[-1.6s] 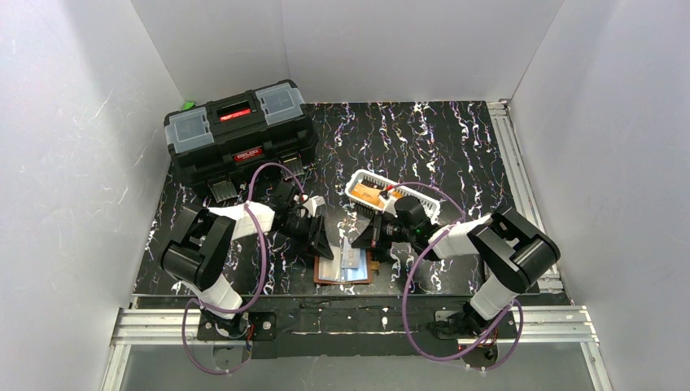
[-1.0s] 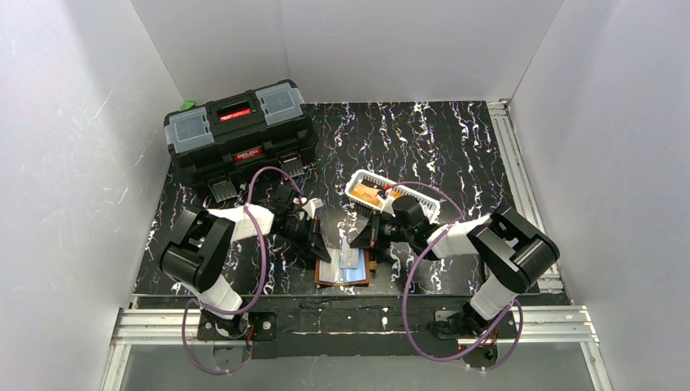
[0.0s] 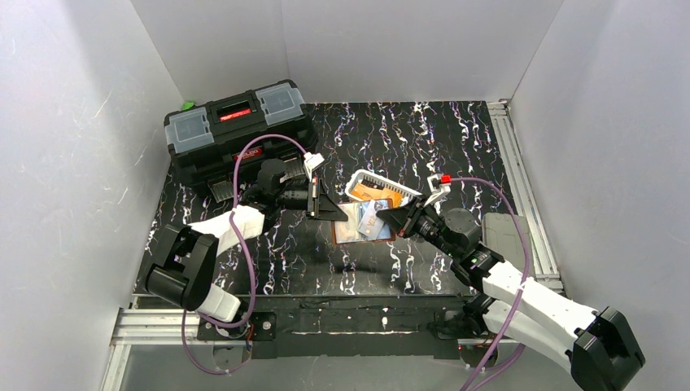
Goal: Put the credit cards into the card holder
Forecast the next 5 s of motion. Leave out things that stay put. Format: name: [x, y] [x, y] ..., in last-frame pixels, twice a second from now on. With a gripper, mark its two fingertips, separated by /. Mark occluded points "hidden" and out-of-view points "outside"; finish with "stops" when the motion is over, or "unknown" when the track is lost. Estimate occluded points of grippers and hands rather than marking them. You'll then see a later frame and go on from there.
right gripper: [376, 213]/[381, 217] [372, 215]/[376, 219] [368, 216]/[372, 220] [362, 216]/[366, 220] [362, 217]/[366, 221] [363, 219]/[367, 222] [365, 220]/[369, 223] [367, 220]/[371, 223] [365, 219]/[369, 223] [361, 221]/[365, 224] [356, 222]/[360, 226]

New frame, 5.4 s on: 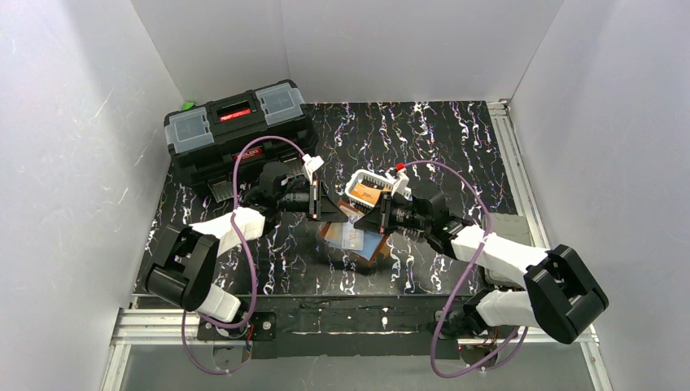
brown leather card holder: [355, 233] [348, 243] [338, 258] [332, 262] [331, 262] [331, 262] [331, 261] [331, 261] [331, 261] [331, 258] [331, 255]
left gripper: [349, 219]/[347, 221] [341, 229]/[339, 231] [329, 245]/[326, 247] [321, 254]/[317, 256] [321, 255]/[317, 258] [323, 256]/[318, 258] [323, 256]/[319, 258] [322, 257]/[318, 259] [323, 256]/[318, 259] [324, 249]/[320, 252] [326, 244]/[321, 246]
right gripper: [353, 224]/[357, 227] [345, 229]/[350, 232] [349, 243]/[355, 245] [344, 263]/[350, 263] [341, 267]/[346, 266] [335, 267]/[341, 265] [328, 261]/[334, 260] [335, 257]/[340, 256] [333, 258]/[339, 257] [336, 249]/[342, 249] [340, 243]/[347, 243]

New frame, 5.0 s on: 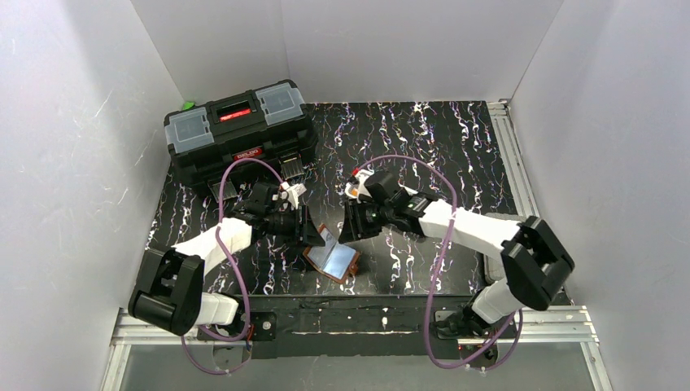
brown leather card holder: [331, 255] [331, 256] [331, 257] [331, 256] [331, 256] [331, 256] [332, 257] [341, 257] [346, 259] stops
left gripper: [326, 243]/[321, 245] [325, 248]/[321, 250] [325, 251]/[320, 253] [325, 251]/[320, 253] [325, 251]/[320, 253] [325, 251]/[320, 253] [326, 250]/[322, 252] [337, 249]/[333, 250] [347, 253]/[340, 261] [353, 255]/[342, 273] [352, 263]/[338, 276]
right gripper: [339, 241]/[345, 241] [351, 263]/[358, 261] [352, 266]/[359, 264] [353, 267]/[360, 265] [353, 266]/[359, 264] [355, 264]/[361, 262] [357, 263]/[363, 261] [361, 260]/[366, 259] [364, 260]/[369, 260] stops

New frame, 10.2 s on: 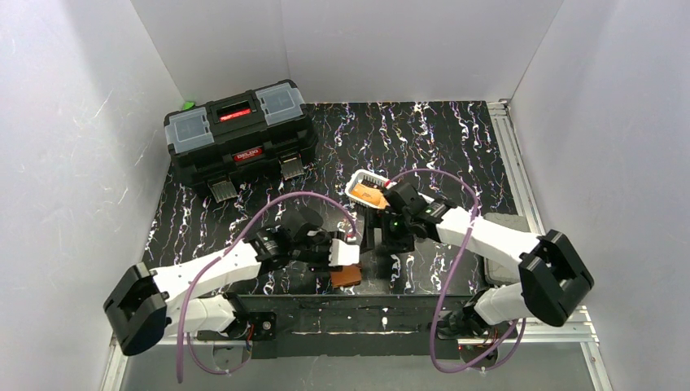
left gripper: [351, 255]/[344, 267] [314, 247]/[309, 265] [327, 256]/[319, 271] [335, 260]/[325, 274] [341, 262]/[330, 276] [341, 266]/[331, 278] stops
right gripper: [363, 249]/[381, 252] [359, 253]/[367, 253] [353, 259]/[359, 259] [352, 261]/[358, 261] [353, 261]/[359, 261] [353, 261]/[360, 261] [355, 260]/[361, 260] [356, 258]/[362, 258] [353, 261]/[359, 260] [350, 265]/[355, 262] [349, 265]/[354, 262]

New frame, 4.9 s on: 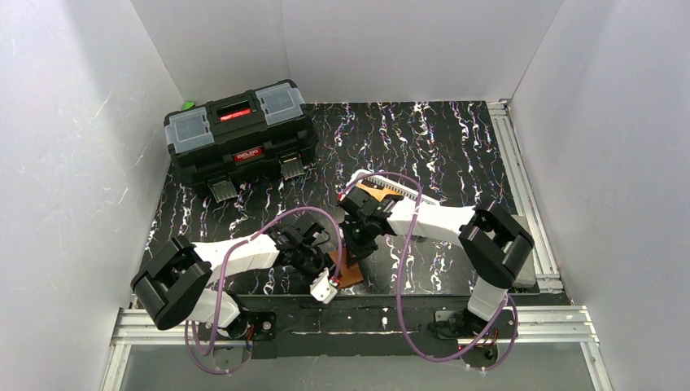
left gripper: [339, 268]/[330, 280] [339, 268]/[330, 280] [339, 268]/[330, 280] [339, 268]/[330, 280] [339, 266]/[331, 278] [340, 265]/[333, 277] [339, 264]/[332, 276] [334, 264]/[327, 276] [329, 262]/[322, 276] [327, 266]/[320, 279] [325, 269]/[318, 282]
right gripper: [349, 265]/[355, 262] [348, 265]/[353, 262] [346, 265]/[352, 262] [345, 265]/[350, 262] [345, 265]/[350, 262] [345, 265]/[350, 262] [343, 265]/[348, 262] [338, 265]/[343, 263] stops

